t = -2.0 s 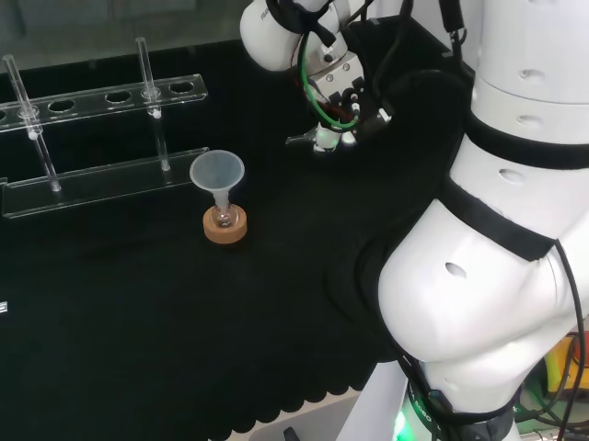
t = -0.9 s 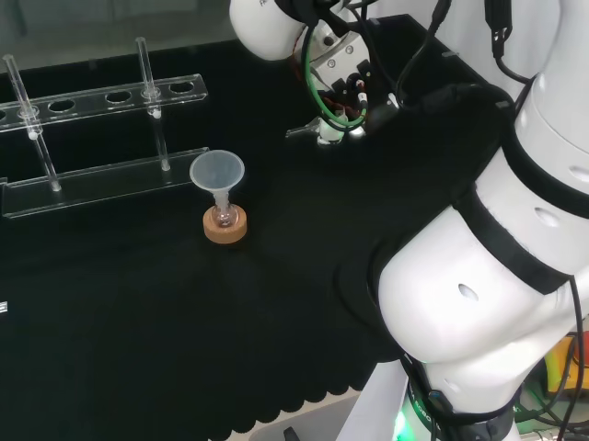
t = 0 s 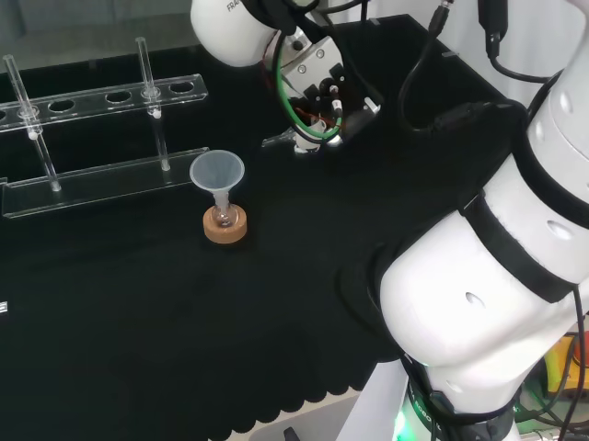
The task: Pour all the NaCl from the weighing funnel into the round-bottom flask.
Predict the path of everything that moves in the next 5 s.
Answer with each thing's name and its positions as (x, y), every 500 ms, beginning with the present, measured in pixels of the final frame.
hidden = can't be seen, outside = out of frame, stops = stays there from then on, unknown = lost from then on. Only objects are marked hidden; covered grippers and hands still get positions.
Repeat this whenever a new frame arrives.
glass weighing funnel: (293, 136) (280, 140) (267, 144) (248, 140) (239, 123) (253, 119) (258, 136) hidden hidden hidden hidden
robot's hand: (309, 133) (295, 140) (284, 141) (267, 142) (248, 107) (282, 115) (280, 139) (286, 125) (272, 136) (268, 137) (267, 133)

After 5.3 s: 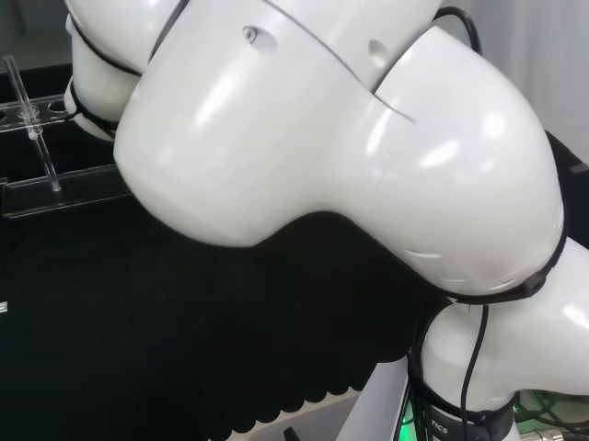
robot's hand: (265, 134) (265, 129) (262, 124) (263, 121) (260, 120) (258, 120) (257, 121) (261, 119) (258, 117) stops

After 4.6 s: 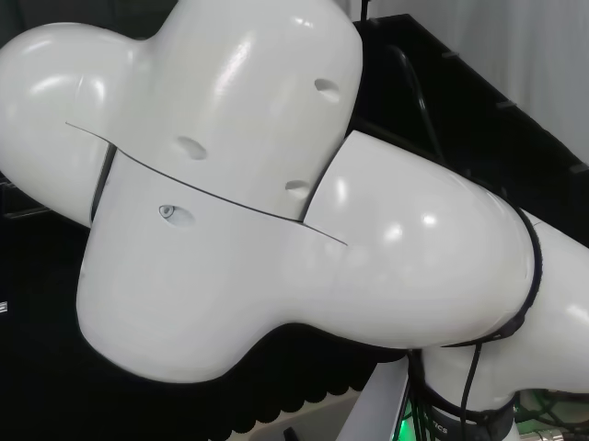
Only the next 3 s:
robot's hand: (254, 116) (256, 114) (258, 114) (257, 113) (261, 105) (258, 103) (264, 101)

